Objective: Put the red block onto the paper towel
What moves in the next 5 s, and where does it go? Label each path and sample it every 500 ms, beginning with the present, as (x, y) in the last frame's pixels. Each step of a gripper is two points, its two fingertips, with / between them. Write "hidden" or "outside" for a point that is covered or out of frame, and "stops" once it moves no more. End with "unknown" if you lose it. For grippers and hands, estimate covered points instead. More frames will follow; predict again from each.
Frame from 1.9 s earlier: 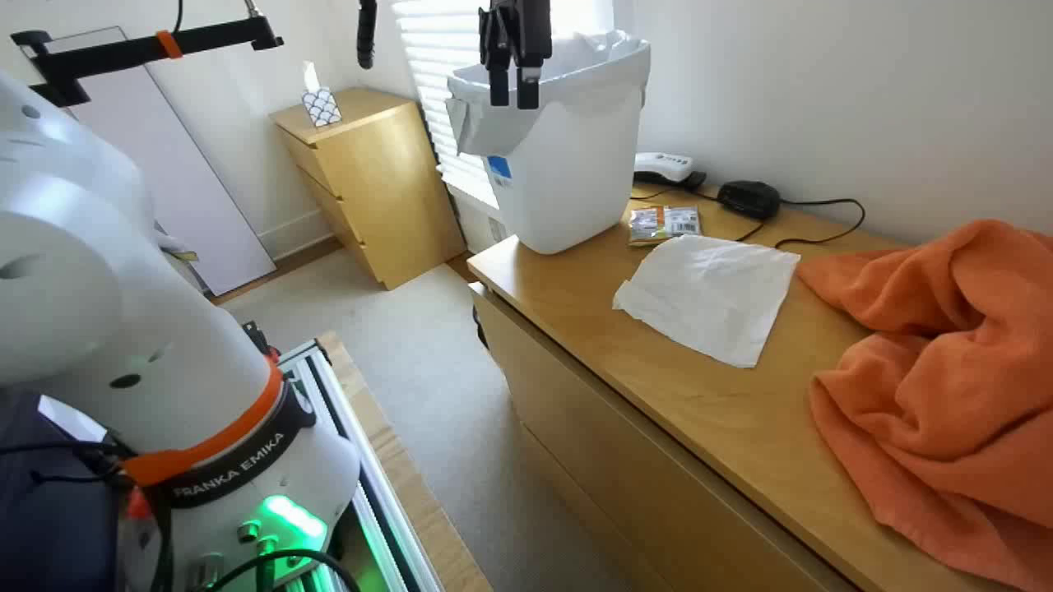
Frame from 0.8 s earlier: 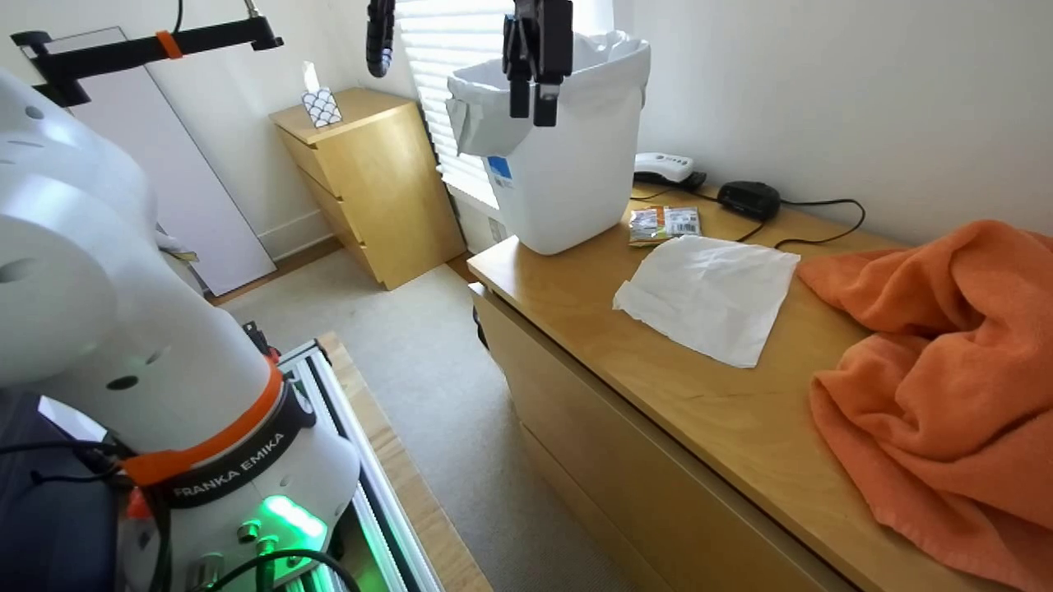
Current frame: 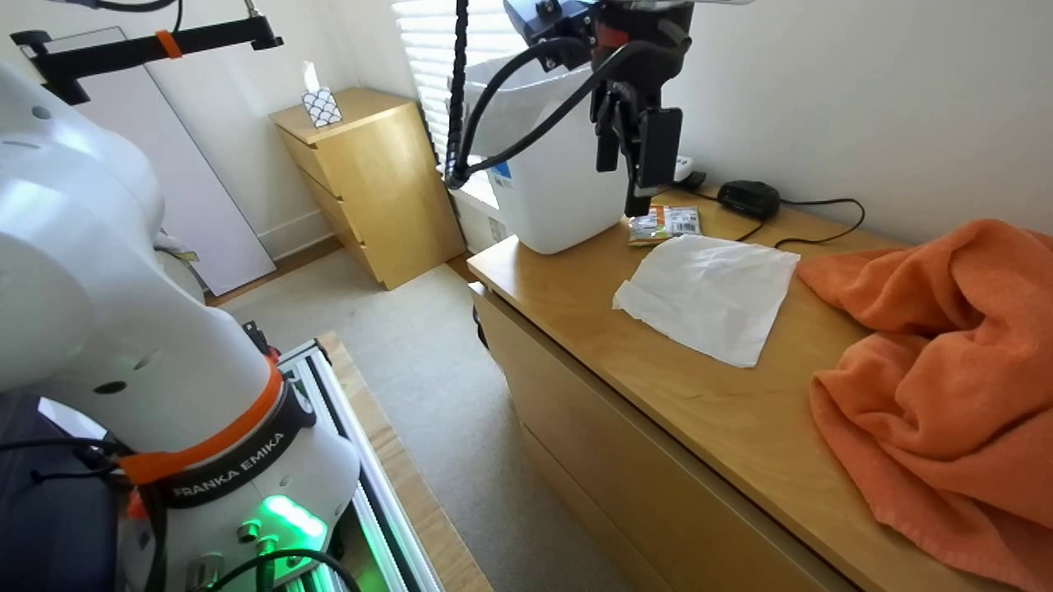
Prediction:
white paper towel: (709, 296) (709, 296) (709, 296) (709, 296) (709, 296) (709, 296) (709, 296) (714, 299) (723, 320) (728, 336) (724, 343)
gripper: (637, 215)/(607, 174) (646, 225)/(620, 182) (701, 296)/(677, 250) (726, 342)/(698, 294) (748, 366)/(713, 318) (746, 371)/(719, 337) (739, 359)/(734, 354) (753, 353)/(753, 352) (782, 372)/(782, 372) (779, 389)/(778, 388) (768, 397)/(768, 396)

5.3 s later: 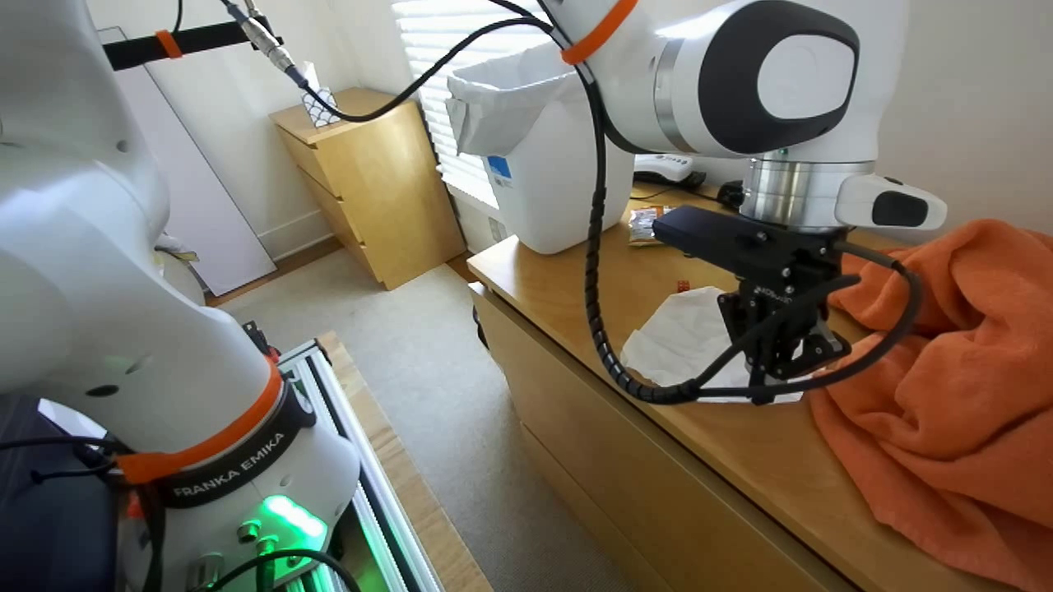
white paper towel: (721, 347) (728, 365) stops
gripper: (761, 402)/(761, 401) (770, 411)/(750, 397) (795, 369)/(738, 333) (729, 283)/(687, 247) (707, 273)/(670, 240) (699, 279)/(664, 245) (690, 285)/(661, 253) (683, 287)/(670, 272) (688, 292)/(669, 269) (684, 287)/(679, 281) (688, 292)/(680, 283)

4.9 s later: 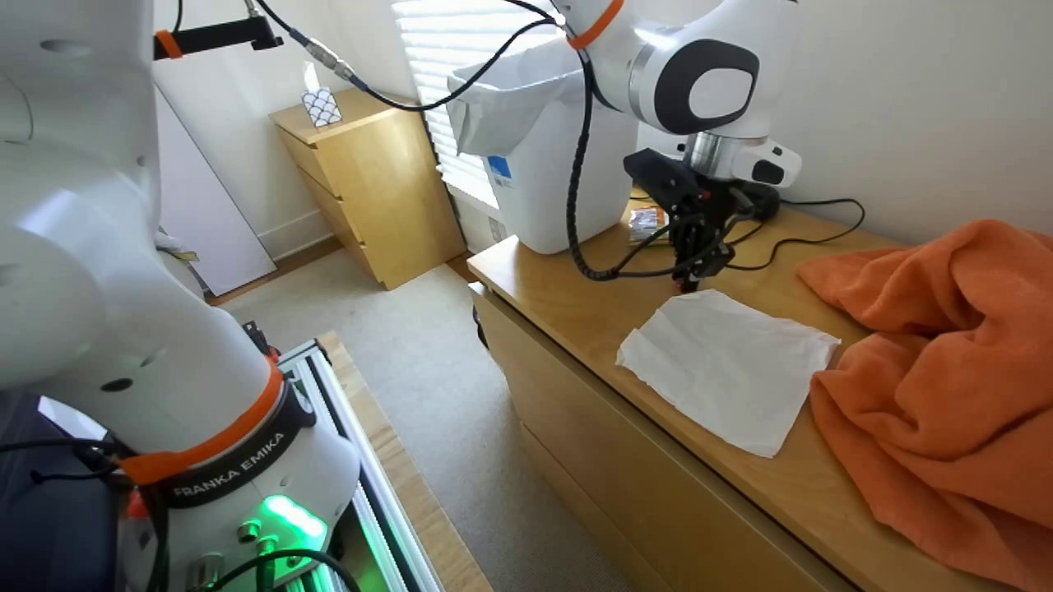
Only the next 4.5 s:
small red block: (683, 286) (693, 291) (703, 296) (708, 306) (699, 339) (711, 356) (726, 334) stops
gripper: (689, 292)/(679, 281) (692, 284)/(687, 278) (720, 276)/(715, 270) (711, 315)/(705, 307) (702, 348)/(696, 340) (714, 373)/(705, 359) (751, 348)/(721, 308) (767, 329)/(731, 285) (785, 274)/(747, 234) (797, 225)/(765, 188)

